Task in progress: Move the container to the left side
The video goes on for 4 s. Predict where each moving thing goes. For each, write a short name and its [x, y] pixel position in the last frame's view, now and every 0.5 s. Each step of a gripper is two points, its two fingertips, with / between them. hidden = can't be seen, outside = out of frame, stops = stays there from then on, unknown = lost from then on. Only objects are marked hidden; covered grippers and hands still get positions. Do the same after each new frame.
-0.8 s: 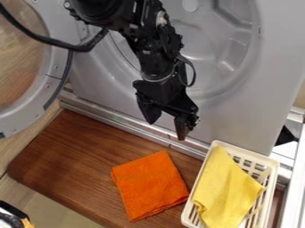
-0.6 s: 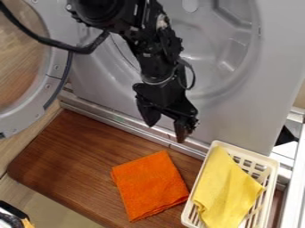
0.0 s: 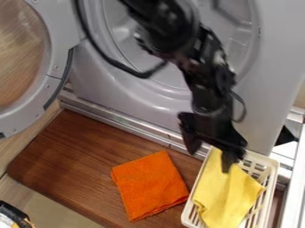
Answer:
white plastic basket: [233, 192] [233, 193] [235, 194] [241, 196] [224, 187] [181, 166] [125, 140] [118, 147] [111, 153]
yellow cloth: [225, 190] [226, 191] [229, 193] [235, 195] [218, 182] [176, 160] [122, 134] [115, 142] [108, 150]
black robot gripper: [192, 154]/[225, 172] [191, 177]/[222, 195] [196, 184]/[218, 197] [205, 185]/[220, 195] [192, 171]/[204, 180] [151, 149]/[163, 158] [97, 123]/[109, 132] [88, 130]/[109, 142] [80, 137]/[109, 151]

